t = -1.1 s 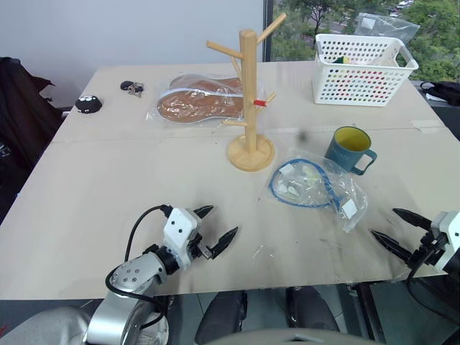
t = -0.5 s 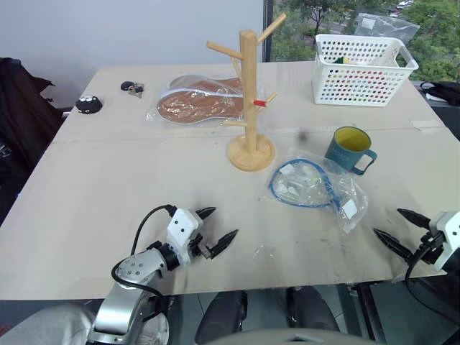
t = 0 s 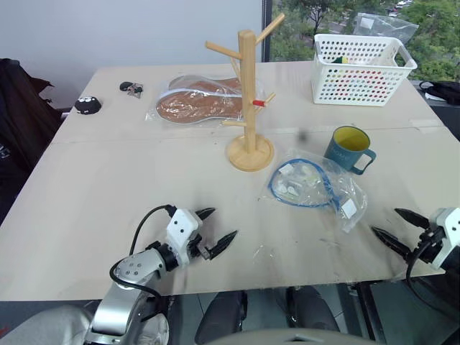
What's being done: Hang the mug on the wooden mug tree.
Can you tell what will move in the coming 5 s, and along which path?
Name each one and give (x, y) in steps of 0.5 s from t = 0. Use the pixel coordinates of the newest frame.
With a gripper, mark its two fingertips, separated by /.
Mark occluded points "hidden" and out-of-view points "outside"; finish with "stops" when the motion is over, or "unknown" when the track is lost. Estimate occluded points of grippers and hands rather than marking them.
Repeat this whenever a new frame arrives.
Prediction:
teal mug with yellow interior: (349, 150) (349, 150) (349, 150) (349, 150) (349, 150) (349, 150) (349, 150) (349, 150) (349, 150) (346, 155) (317, 143)
clear plastic bag with blue loop: (316, 187) (316, 187) (313, 187) (308, 193) (380, 195) (434, 181) (429, 170) (425, 172) stops
left gripper: (216, 208)/(238, 231) (235, 180)/(252, 212) (237, 176)/(254, 210) (241, 169)/(259, 204) (279, 157)/(296, 197) (305, 142)/(323, 183) (297, 138)/(316, 174) (284, 145)/(301, 182) (284, 147)/(300, 184) (284, 149)/(301, 186) (253, 143)/(276, 175)
right gripper: (371, 226)/(395, 208) (339, 185)/(364, 172) (308, 190)/(327, 180) (313, 196)/(317, 193) (392, 194)/(396, 191) (447, 176)/(450, 173) (416, 161)/(428, 157) (374, 163)/(401, 159) (359, 165)/(382, 164) (358, 160)/(371, 159) (332, 137)/(337, 133)

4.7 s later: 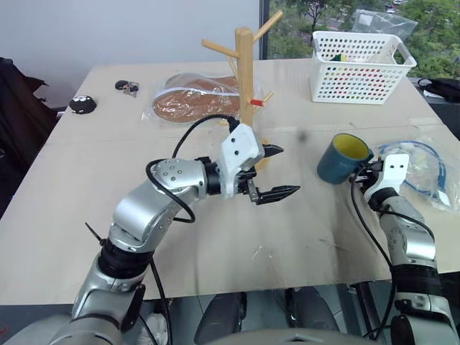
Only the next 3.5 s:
teal mug with yellow interior: (344, 159) (298, 132) (273, 125) (264, 124) (262, 122) (255, 123) (270, 126) (270, 129)
wooden mug tree: (249, 101) (249, 101) (249, 99) (246, 94) (246, 93) (247, 94) (258, 97) (261, 100)
left gripper: (284, 150)/(301, 187) (233, 138)/(259, 168) (209, 131)/(241, 157) (208, 131)/(241, 156) (210, 133)/(243, 158) (210, 135)/(243, 159) (209, 134)/(242, 158) (214, 159)/(241, 183)
right gripper: (360, 160)/(367, 157) (314, 122)/(317, 116) (287, 108)/(290, 102) (277, 107)/(281, 102) (275, 103)/(279, 98) (266, 105)/(271, 96) (283, 106)/(300, 84) (316, 163)/(338, 141)

